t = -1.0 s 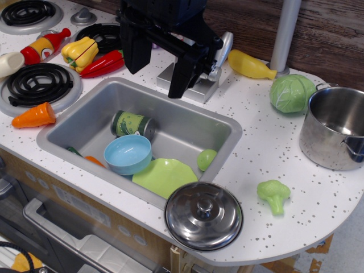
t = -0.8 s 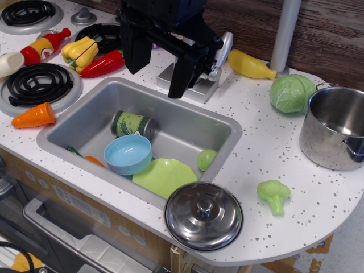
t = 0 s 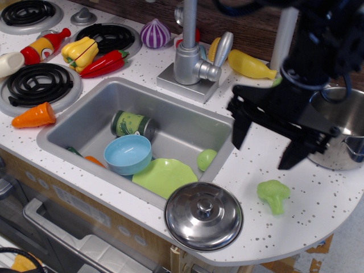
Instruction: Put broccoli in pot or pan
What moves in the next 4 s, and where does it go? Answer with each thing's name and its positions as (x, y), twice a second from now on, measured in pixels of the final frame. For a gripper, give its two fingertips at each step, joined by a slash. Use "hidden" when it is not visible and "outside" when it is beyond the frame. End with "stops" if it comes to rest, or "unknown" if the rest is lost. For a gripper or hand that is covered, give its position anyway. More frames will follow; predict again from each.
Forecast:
green toy broccoli: (274, 195) (274, 195) (274, 195) (282, 183) (289, 170) (325, 113) (333, 100) (339, 119) (343, 130)
black gripper: (237, 148)/(283, 168) (247, 173)/(290, 191) (251, 188)/(294, 203) (259, 177)/(300, 192) (267, 167)/(307, 181) (303, 111)/(343, 124) (313, 98)/(350, 110) (312, 98)/(352, 112) (311, 98)/(353, 113)

